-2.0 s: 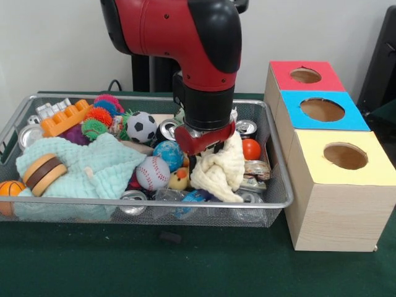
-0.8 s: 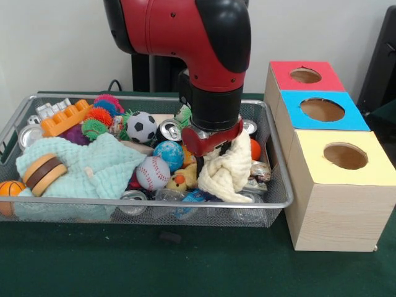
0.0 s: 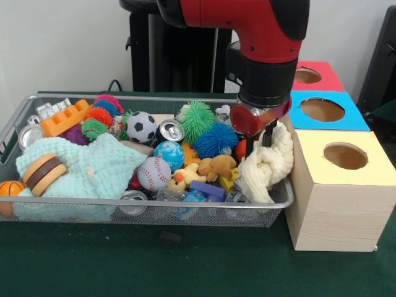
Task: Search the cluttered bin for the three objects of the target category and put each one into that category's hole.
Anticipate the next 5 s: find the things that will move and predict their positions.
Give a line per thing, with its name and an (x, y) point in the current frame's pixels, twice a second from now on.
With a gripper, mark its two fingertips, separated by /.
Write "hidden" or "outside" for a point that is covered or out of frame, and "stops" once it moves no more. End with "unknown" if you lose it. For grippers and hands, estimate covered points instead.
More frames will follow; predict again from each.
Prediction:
cream knitted cloth: (267, 161) (268, 161) (266, 160) (264, 158) (262, 159) (259, 160) (247, 161) stops
gripper: (263, 152)/(251, 162) (260, 156)/(260, 156) (259, 156)/(259, 156) (261, 142)/(252, 149) (263, 139)/(250, 150) (264, 142)/(249, 154) (247, 157)/(230, 170) (217, 192)/(197, 206) (206, 184)/(186, 198) (180, 131)/(158, 139) (158, 134)/(131, 134)

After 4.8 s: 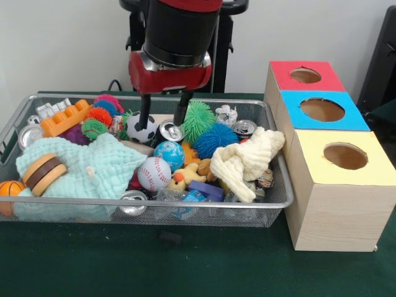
gripper: (172, 124)/(148, 129) (155, 140)/(127, 139) (156, 151)/(130, 150) (178, 117)/(152, 116) (206, 83)/(179, 81) (200, 100)/(173, 98) (193, 116)/(167, 112) (195, 134)/(169, 128) (204, 165)/(177, 158) (212, 179)/(185, 172) (212, 172)/(183, 164)

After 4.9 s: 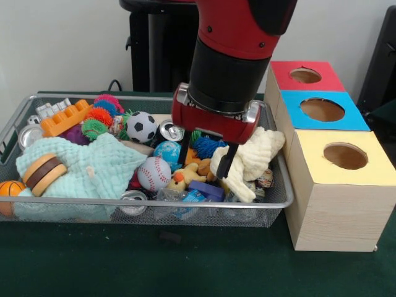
gripper: (212, 174)/(183, 167) (203, 152)/(175, 144) (173, 156)/(147, 147) (165, 163)/(141, 154) (174, 157)/(152, 149) (180, 153)/(158, 146) (187, 159)/(165, 152) (198, 166)/(176, 159) (202, 171)/(180, 164) (199, 181)/(178, 175) (195, 186)/(175, 179)

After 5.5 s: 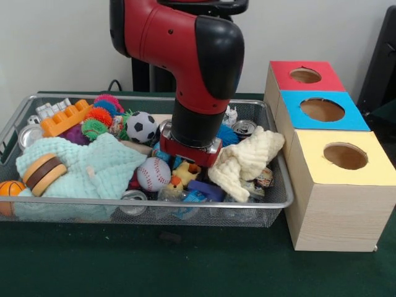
yellow plush duck: (181, 177) (168, 179) (158, 178) (158, 179) (161, 182) (165, 182) (166, 183) (166, 183) (166, 183) (166, 183) (162, 187)
white baseball: (153, 174) (141, 174) (136, 181) (136, 182) (137, 183) (137, 184) stops
blue globe ball: (166, 155) (164, 157) (168, 157) (168, 159) (168, 161) (168, 163) (168, 164) (168, 164) (168, 164) (168, 164) (164, 166)
purple toy block: (206, 192) (196, 188) (189, 185) (188, 185) (189, 185) (192, 186) stops
gripper: (190, 186)/(170, 179) (167, 185)/(148, 177) (136, 180)/(136, 180) (138, 182)/(138, 182) (142, 184)/(142, 184) (146, 180)/(146, 180) (152, 168)/(152, 168) (168, 160)/(168, 160) (180, 164)/(157, 157) (177, 170)/(156, 163) (167, 182)/(146, 175)

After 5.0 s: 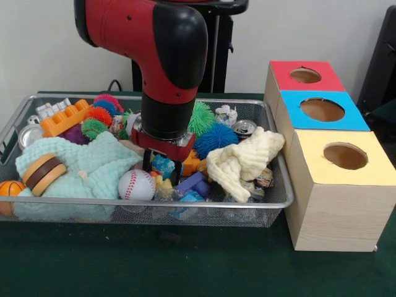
gripper: (167, 182)/(147, 174) (167, 186)/(147, 179) (158, 183)/(158, 183) (158, 182)/(158, 182) (158, 174)/(158, 174) (158, 155)/(158, 155) (167, 139)/(167, 139) (178, 139)/(154, 131) (177, 146)/(154, 139) (166, 158)/(145, 151) (161, 165)/(141, 157)

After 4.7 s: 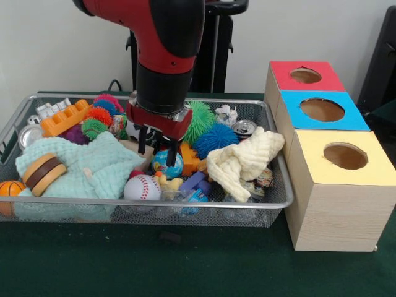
yellow plush duck: (168, 186) (168, 186) (168, 187) (168, 188) (168, 188) (168, 188) (171, 190) (174, 191) (179, 189) (187, 173) (190, 160)
clear plastic bottle with blue label: (186, 202) (186, 202) (186, 203) (186, 204) (189, 204) (197, 202) (199, 201) (200, 201) (204, 199) (210, 196) (202, 192)
purple toy block: (195, 185) (195, 185) (195, 185) (196, 185) (198, 185) (203, 185) (204, 185) (205, 184) (209, 183) hidden hidden
gripper: (163, 162)/(143, 154) (161, 167)/(141, 159) (160, 180)/(139, 172) (161, 185)/(140, 177) (163, 185)/(143, 178) (175, 186)/(154, 179) (172, 185)/(172, 185) (172, 185)/(172, 185) (177, 182)/(177, 182) (184, 165)/(184, 165) (185, 151)/(185, 151)

